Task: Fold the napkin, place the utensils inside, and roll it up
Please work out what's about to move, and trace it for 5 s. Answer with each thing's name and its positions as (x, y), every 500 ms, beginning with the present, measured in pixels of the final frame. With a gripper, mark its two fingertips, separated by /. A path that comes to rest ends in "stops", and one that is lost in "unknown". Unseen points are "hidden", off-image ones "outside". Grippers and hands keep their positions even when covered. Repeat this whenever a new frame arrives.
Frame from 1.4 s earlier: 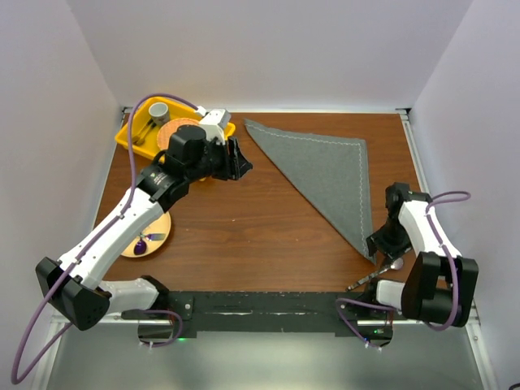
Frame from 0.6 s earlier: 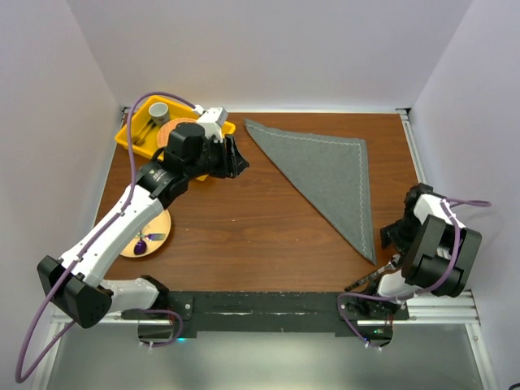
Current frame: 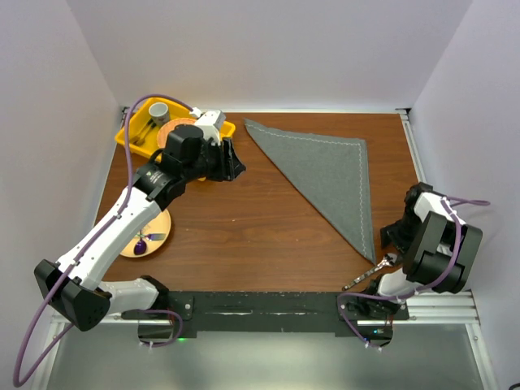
silver spoon: (370, 272) (371, 272) (371, 272) (371, 271) (371, 271) (373, 270) (378, 266) (378, 266) (379, 265) (385, 255) (395, 242)
robot's left gripper: (233, 166)/(244, 167) (232, 165)/(243, 166) (222, 169)/(234, 170) (225, 170)/(237, 172) (224, 167)/(236, 167) (222, 172)/(233, 172) (225, 181)/(236, 182) (225, 180)/(236, 181) stops
robot's right gripper: (384, 248)/(397, 265) (387, 232)/(400, 249) (393, 243)/(409, 266) (389, 253)/(405, 275) (384, 250)/(399, 273) (376, 240)/(386, 265) (384, 216)/(397, 241) (384, 239)/(400, 262) (379, 242)/(392, 263) (393, 236)/(400, 245) (400, 206)/(421, 221)

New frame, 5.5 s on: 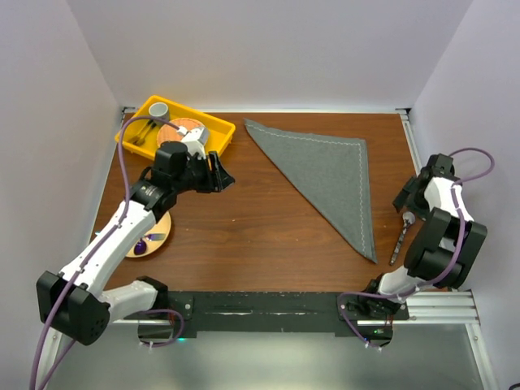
silver spoon: (402, 236) (403, 233) (410, 214) (345, 150) (285, 194) (281, 201) (276, 188) (271, 180) (276, 178) (294, 169) (296, 168)
robot's left gripper: (222, 179)/(233, 180) (219, 182)/(230, 183) (216, 177)/(228, 177) (222, 173)/(234, 172) (262, 165)/(268, 168) (274, 174)/(278, 177) (264, 165)/(264, 165) (256, 158)/(256, 158) (253, 158)/(254, 157) (213, 161)/(225, 159) (211, 173)/(224, 172)
robot's right gripper: (401, 212)/(426, 227) (398, 224)/(408, 230) (420, 218)/(420, 218) (348, 139)/(348, 139) (283, 184)/(283, 184) (278, 193)/(278, 193) (277, 183)/(289, 182) (264, 195)/(276, 188) (272, 187)/(273, 187) (298, 180)/(299, 179) (298, 169)/(298, 169)

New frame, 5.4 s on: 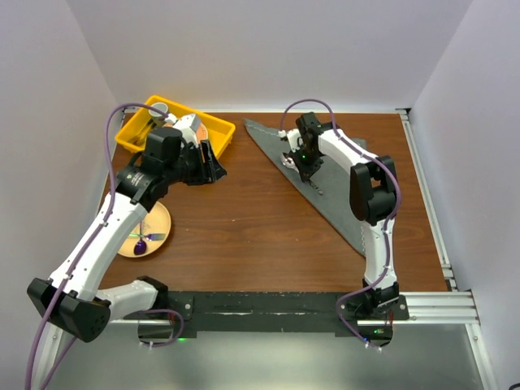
robot's left gripper: (213, 173)/(225, 172) (213, 174)/(225, 173) (213, 175)/(225, 174) (213, 174)/(226, 174) (214, 176)/(228, 176) (230, 164)/(242, 161) (244, 148)/(252, 145) (249, 145)/(256, 141) (249, 135)/(254, 131) (249, 132)/(249, 132) (258, 121)/(258, 121)
robot's right gripper: (304, 179)/(305, 178) (304, 181)/(304, 180) (303, 183)/(305, 182) (302, 185)/(306, 182) (300, 169)/(312, 164) (307, 181)/(323, 181) (309, 196)/(327, 196) (308, 184)/(326, 183) (307, 183)/(325, 183) (306, 183)/(325, 184) (307, 187)/(325, 188)

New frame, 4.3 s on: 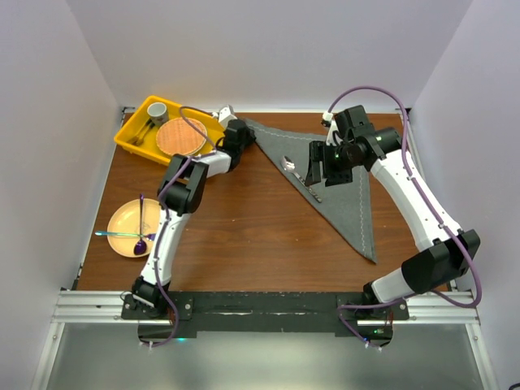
grey cloth napkin: (327, 175) (330, 177) (332, 179) stops
robot's left gripper: (250, 132)/(252, 131) (250, 128)/(250, 128) (277, 130)/(277, 130) (300, 159)/(300, 159) (304, 168)/(305, 168) (305, 176)/(306, 176) (300, 170)/(315, 173) (282, 157)/(288, 157) (288, 161)/(293, 161) (291, 164)/(296, 163) (293, 165)/(296, 164)
robot's right gripper: (307, 183)/(325, 183) (305, 184)/(323, 185) (309, 186)/(328, 187) (313, 188)/(333, 189) (316, 190)/(336, 190) (317, 192)/(337, 193) (318, 174)/(337, 180) (308, 178)/(325, 181) (312, 189)/(317, 190) (311, 184)/(319, 186) (313, 195)/(314, 195)

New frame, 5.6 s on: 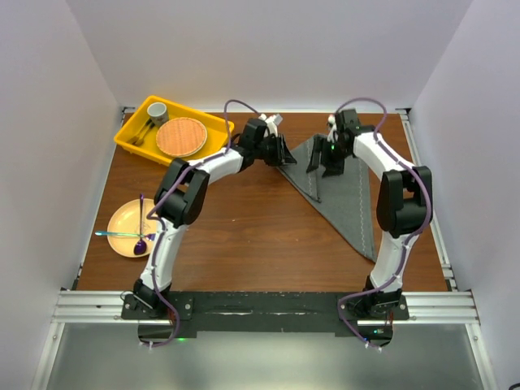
grey cloth napkin: (334, 183) (334, 183) (334, 183) (334, 183) (334, 183) (334, 183) (334, 183) (334, 183) (333, 182) (329, 176) (326, 171)
robot's left gripper: (294, 163)/(296, 163) (304, 172)/(305, 171) (296, 167)/(296, 167) (295, 167)/(296, 167) (287, 161)/(293, 160) (254, 177)/(261, 176) (252, 184)/(259, 183) (256, 186)/(263, 186) stops
robot's right gripper: (308, 172)/(322, 176) (296, 144)/(297, 145) (302, 139)/(303, 140) (308, 140)/(308, 140) (324, 136)/(335, 142) (351, 222)/(367, 235) (359, 252)/(367, 270) (364, 250)/(369, 267) (367, 256)/(368, 256) (350, 199)/(350, 199) (319, 167)/(319, 167)

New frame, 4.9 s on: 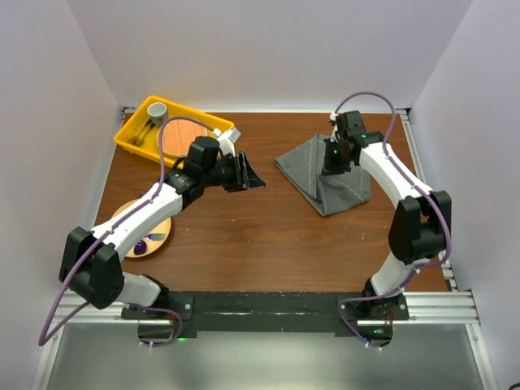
robot's left gripper: (257, 185)/(264, 184) (257, 184)/(264, 183) (256, 186)/(263, 185) (256, 186)/(263, 185) (255, 186)/(262, 184) (263, 178)/(270, 177) (292, 161)/(296, 161) (290, 162)/(293, 161) (289, 164)/(293, 163) (294, 157)/(299, 156) (287, 156)/(297, 155)
robot's right gripper: (324, 173)/(324, 173) (318, 163)/(318, 163) (301, 162)/(301, 162) (293, 160)/(293, 160) (290, 162)/(290, 162) (279, 144)/(293, 144) (349, 164)/(357, 167) (348, 170)/(349, 170) (345, 159)/(348, 161) (358, 168)/(361, 170) (351, 168)/(358, 172)

